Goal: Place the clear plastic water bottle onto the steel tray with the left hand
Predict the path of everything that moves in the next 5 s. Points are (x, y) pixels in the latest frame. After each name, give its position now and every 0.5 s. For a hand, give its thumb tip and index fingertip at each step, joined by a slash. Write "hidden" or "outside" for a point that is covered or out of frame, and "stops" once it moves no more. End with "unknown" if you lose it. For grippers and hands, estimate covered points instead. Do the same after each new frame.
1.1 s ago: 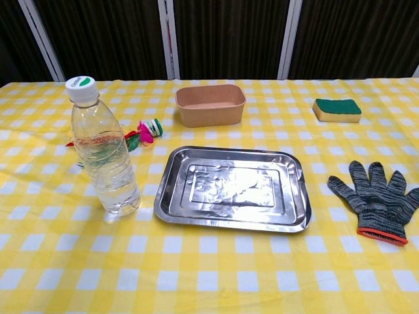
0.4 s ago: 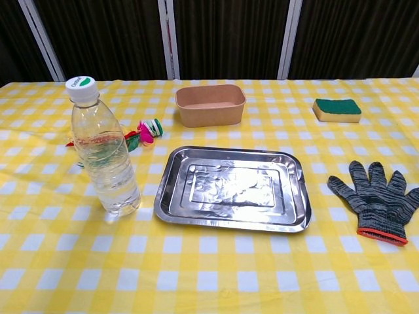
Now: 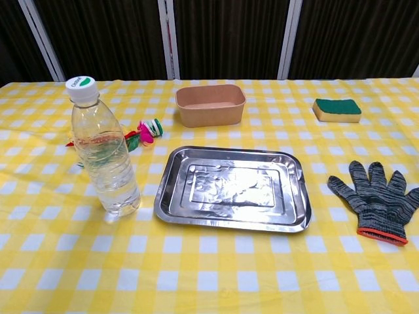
clear plastic water bottle: (103, 151) (103, 151) (106, 152) (112, 148) (118, 121) (166, 68) (187, 7) (160, 19) (161, 66) (215, 71) (149, 64)
left robot hand: outside (21, 177)/(37, 120) (100, 183)/(112, 137) (124, 171)/(133, 140) (133, 143)/(139, 117) (181, 84)/(187, 67) (199, 1)/(203, 0) (173, 16)/(179, 12) (176, 82)/(185, 62) (232, 86)/(236, 66) (161, 77)/(169, 58)

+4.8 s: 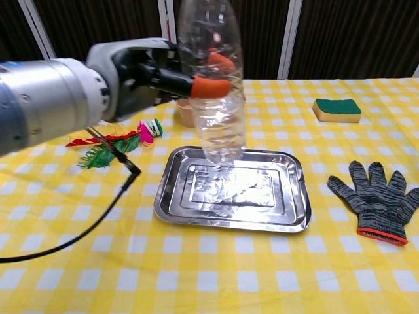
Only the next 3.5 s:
clear plastic water bottle: (213, 71) (55, 54) (137, 68) (223, 114) (247, 136) (250, 142) stops
left robot hand: (230, 87)/(234, 67) (58, 62)/(71, 45) (150, 86)/(159, 65) (238, 135)/(237, 114) (262, 164)/(256, 137) (261, 174)/(244, 124) (208, 152)/(198, 86) outside

